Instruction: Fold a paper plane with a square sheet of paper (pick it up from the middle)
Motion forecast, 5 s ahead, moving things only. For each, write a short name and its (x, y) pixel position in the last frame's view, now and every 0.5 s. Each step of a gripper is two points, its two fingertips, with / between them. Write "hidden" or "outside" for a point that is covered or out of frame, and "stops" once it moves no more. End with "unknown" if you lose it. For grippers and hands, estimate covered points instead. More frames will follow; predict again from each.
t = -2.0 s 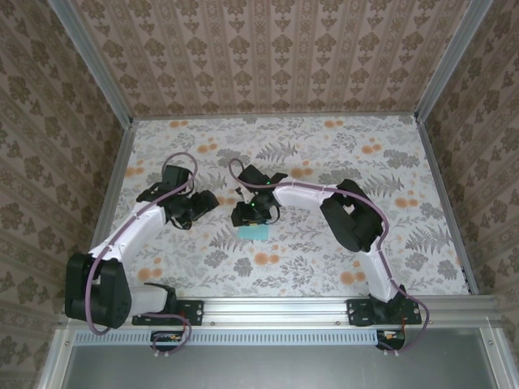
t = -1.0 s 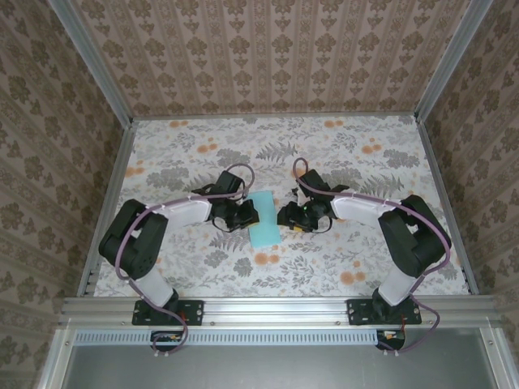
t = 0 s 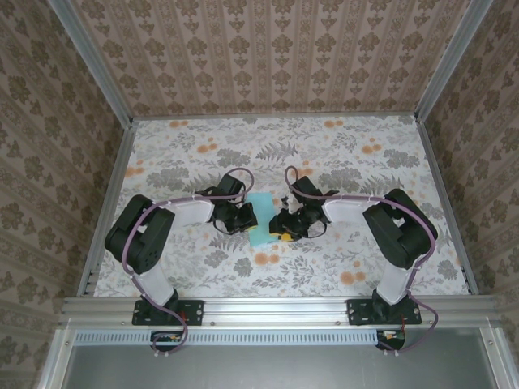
robot's left gripper: (255, 226)/(255, 226) (255, 226)/(255, 226) (255, 226)/(255, 226) (256, 217)/(256, 217) (253, 221)/(253, 221) (253, 221)/(253, 221) (247, 210)/(247, 210) (250, 219)/(250, 219) stops
robot's right gripper: (269, 234)/(277, 238) (270, 234)/(275, 239) (272, 230)/(278, 234) (278, 238)/(278, 238) (278, 237)/(279, 237) (265, 228)/(265, 228) (264, 227)/(264, 227) (263, 226)/(263, 226) stops

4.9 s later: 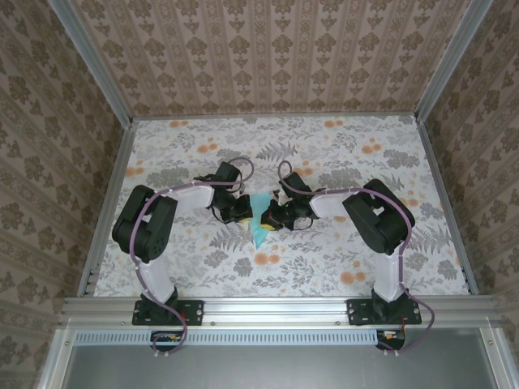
robot's right gripper: (260, 226)/(260, 226) (259, 226)/(259, 226) (259, 226)/(259, 226) (254, 222)/(260, 226) (258, 225)/(259, 226) (259, 226)/(259, 226) (265, 228)/(266, 228) (263, 229)/(263, 229) (276, 214)/(276, 214) (263, 221)/(263, 221) (274, 211)/(274, 211)

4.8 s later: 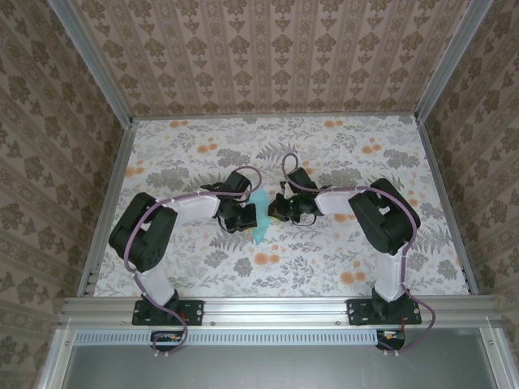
light blue paper sheet: (258, 214) (259, 214) (259, 214) (259, 214) (259, 214) (259, 214) (259, 214) (261, 213) (271, 213) (277, 212) (279, 211)
robot's left gripper: (252, 227)/(252, 227) (253, 226)/(253, 226) (253, 226)/(253, 226) (253, 226)/(253, 226) (253, 226)/(253, 226) (253, 226)/(253, 226) (253, 226)/(253, 226) (250, 223)/(250, 223) (255, 220)/(258, 219) (272, 230)/(272, 230) (271, 231)/(271, 231)
robot's right gripper: (269, 215)/(269, 215) (283, 206)/(284, 206) (265, 231)/(265, 231) (261, 239)/(261, 239) (259, 240)/(259, 240) (255, 247)/(255, 247) (264, 227)/(264, 227) (267, 218)/(267, 218) (284, 222)/(284, 222) stops

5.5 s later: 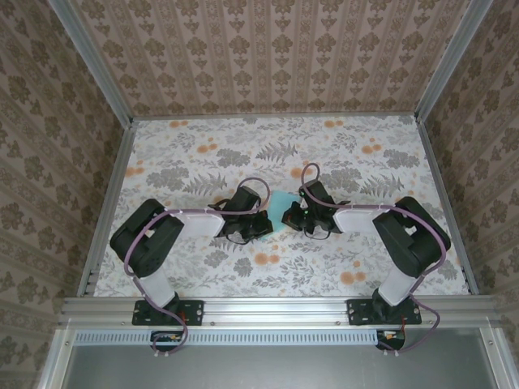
robot's left gripper: (270, 230)/(270, 230) (269, 230)/(269, 230) (266, 234)/(266, 234) (262, 238)/(262, 238) (261, 232)/(261, 232) (268, 230)/(268, 230) (268, 230)/(268, 230) (268, 231)/(268, 231) (273, 218)/(275, 217) (268, 216)/(269, 216) (267, 216)/(268, 216)
robot's right gripper: (283, 222)/(283, 222) (280, 225)/(281, 225) (282, 225)/(282, 225) (282, 225)/(282, 225) (284, 221)/(284, 221) (280, 221)/(280, 221) (275, 226)/(275, 226) (298, 214)/(298, 214) (299, 209)/(305, 214) (293, 217)/(299, 222) (285, 212)/(290, 217)

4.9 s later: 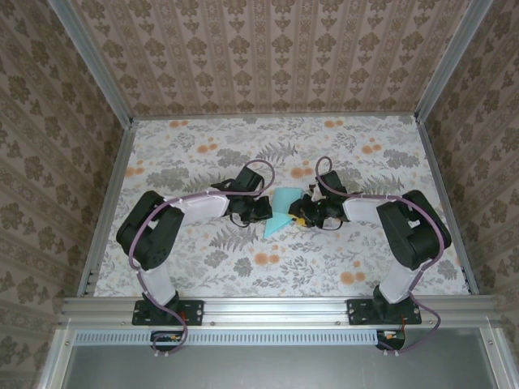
robot's left gripper: (268, 216)/(269, 216) (264, 216)/(266, 215) (254, 215)/(265, 212) (255, 214)/(275, 218) (260, 208)/(278, 220) (270, 209)/(279, 219) (276, 216)/(278, 220) (277, 220)/(278, 220) stops
robot's right gripper: (288, 215)/(293, 219) (282, 213)/(286, 217) (285, 217)/(285, 217) (285, 212)/(285, 212) (284, 209)/(284, 209) (283, 211)/(283, 211) (284, 211)/(284, 211) (285, 201)/(294, 212) (289, 207)/(298, 215) (285, 210)/(294, 217) (284, 210)/(292, 215)

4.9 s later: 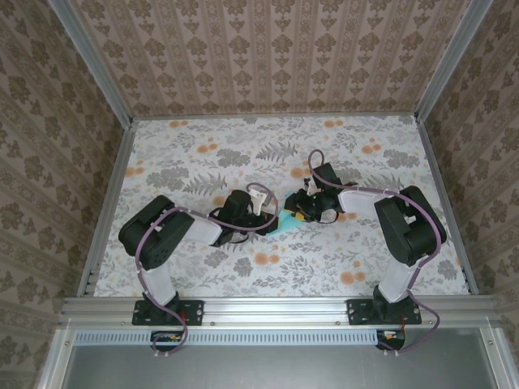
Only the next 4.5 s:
robot's left gripper: (278, 221)/(279, 221) (276, 220)/(279, 220) (268, 210)/(275, 210) (277, 219)/(279, 218) (279, 222)/(279, 222) (277, 223)/(277, 223) (275, 224)/(275, 224) (275, 221)/(275, 221) (279, 215)/(280, 215) (279, 221)/(279, 221)

